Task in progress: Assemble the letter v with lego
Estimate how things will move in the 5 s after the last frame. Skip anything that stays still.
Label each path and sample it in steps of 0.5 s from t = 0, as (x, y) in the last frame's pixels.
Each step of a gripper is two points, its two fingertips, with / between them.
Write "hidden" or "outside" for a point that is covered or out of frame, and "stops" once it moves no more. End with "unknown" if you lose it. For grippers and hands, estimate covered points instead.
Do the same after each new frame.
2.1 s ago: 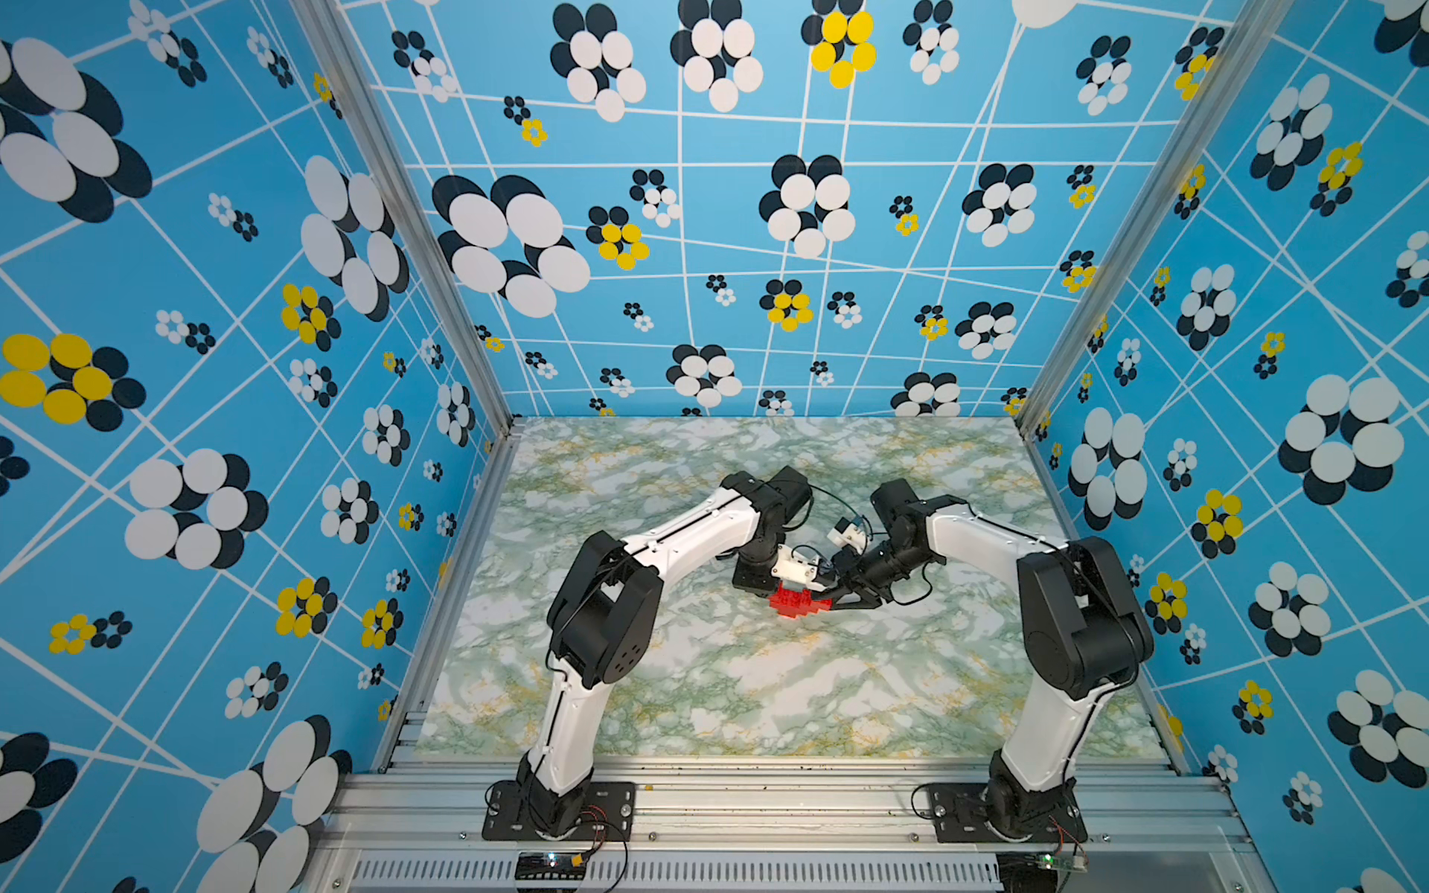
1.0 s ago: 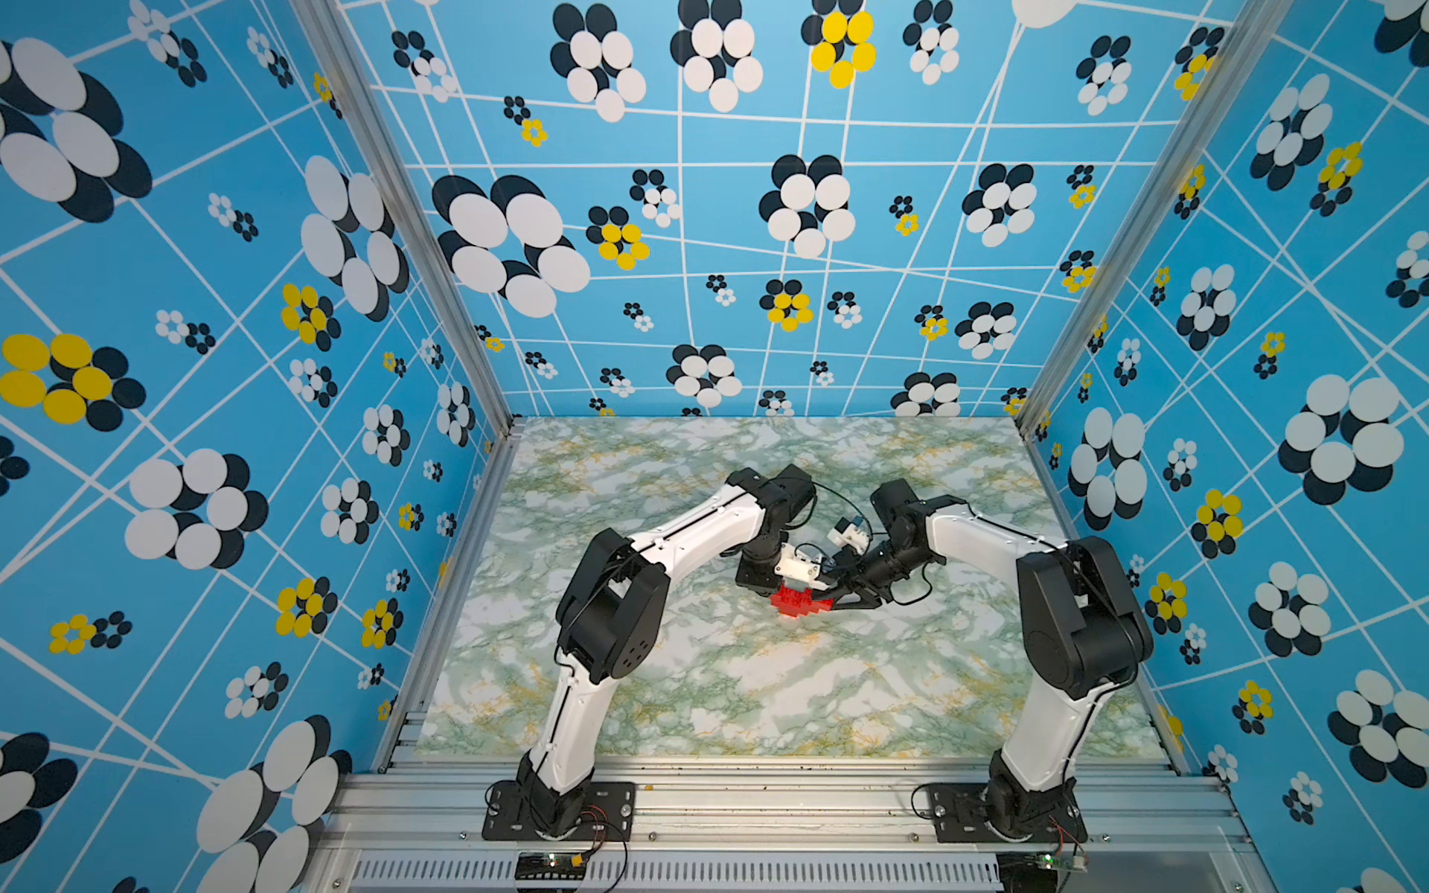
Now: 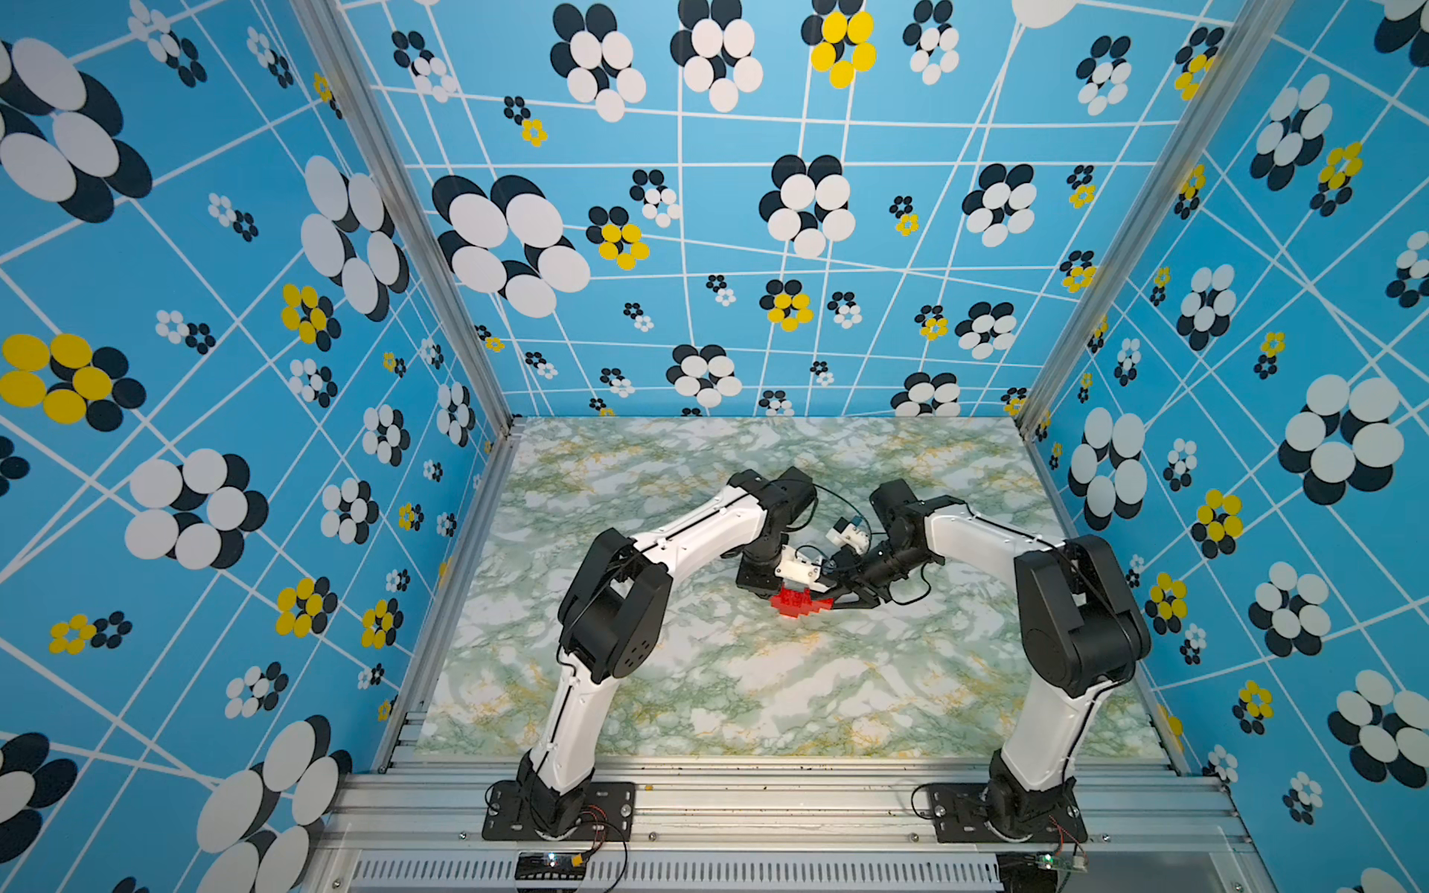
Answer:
robot's left gripper: (770, 582)/(766, 598) (770, 583)/(767, 599) (772, 576)/(766, 612) (775, 576)/(768, 613) (780, 570)/(774, 610) (761, 544)/(767, 587) (691, 563)/(727, 584) (664, 558)/(701, 562) stops
robot's right gripper: (812, 597)/(827, 606) (812, 598)/(827, 607) (813, 597)/(830, 608) (815, 596)/(842, 610) (817, 582)/(849, 596) (850, 559)/(886, 552) (823, 563)/(836, 523) (799, 598)/(803, 561) (791, 611)/(794, 576) (789, 615)/(792, 589) (788, 618)/(790, 599)

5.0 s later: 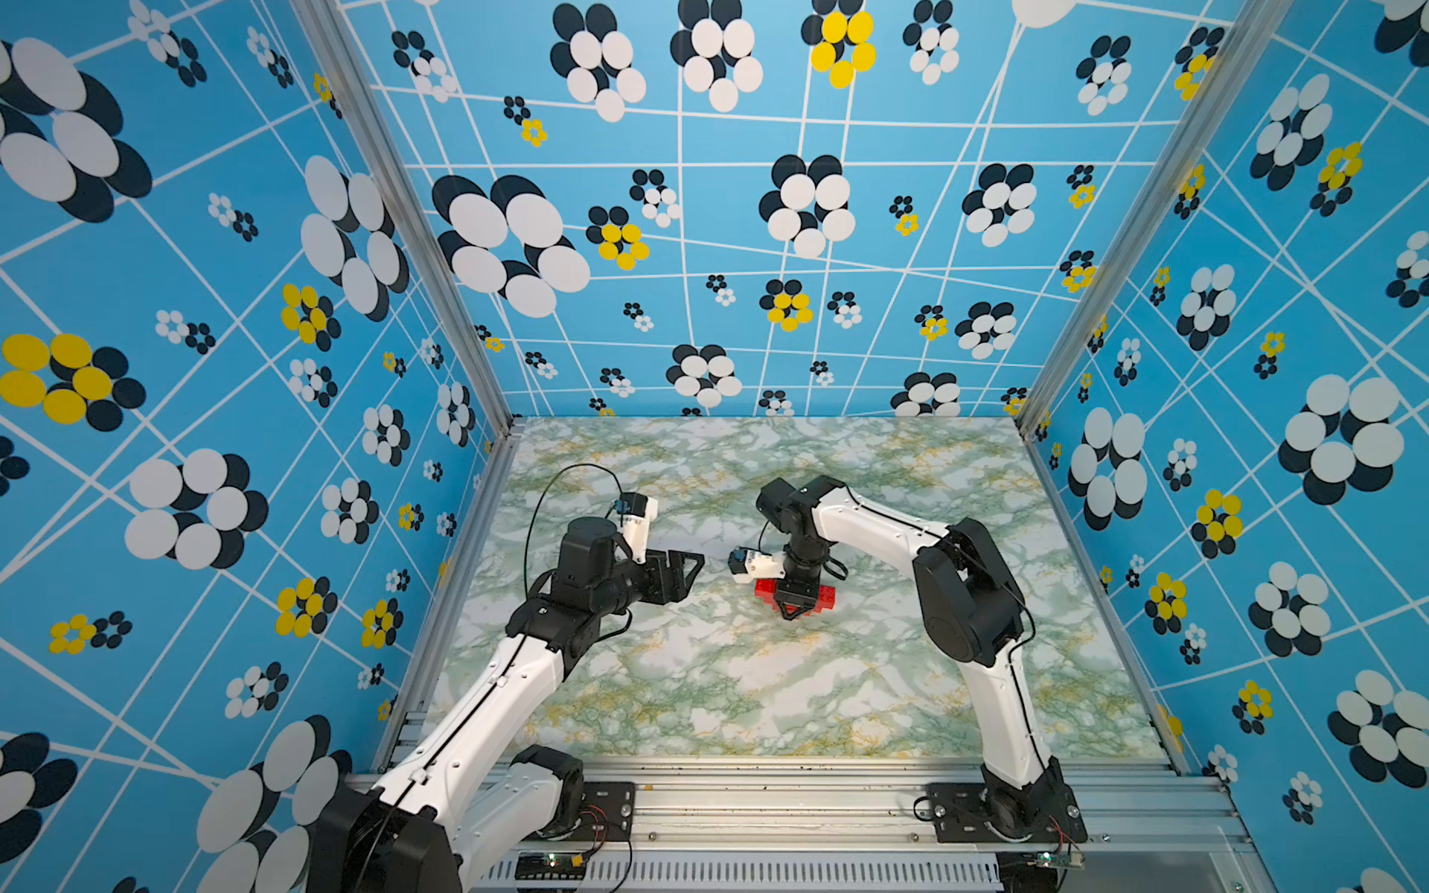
red lego V assembly: (795, 598) (788, 601) (782, 616) (782, 625) stops
robot's left gripper: (667, 556)/(702, 559) (667, 556)/(702, 559) (667, 557)/(702, 560) (667, 558)/(703, 561) (668, 557)/(703, 560) (614, 546)/(667, 549) (550, 559)/(605, 556) (557, 539)/(611, 539) (556, 541)/(610, 542) (570, 535)/(624, 537) (578, 538)/(629, 541)
robot's right gripper: (788, 618)/(790, 599) (778, 623)/(780, 610) (773, 640)/(774, 628) (775, 649)/(777, 633) (775, 651)/(779, 626) (820, 560)/(847, 533) (922, 558)/(976, 553) (927, 540)/(982, 541) stops

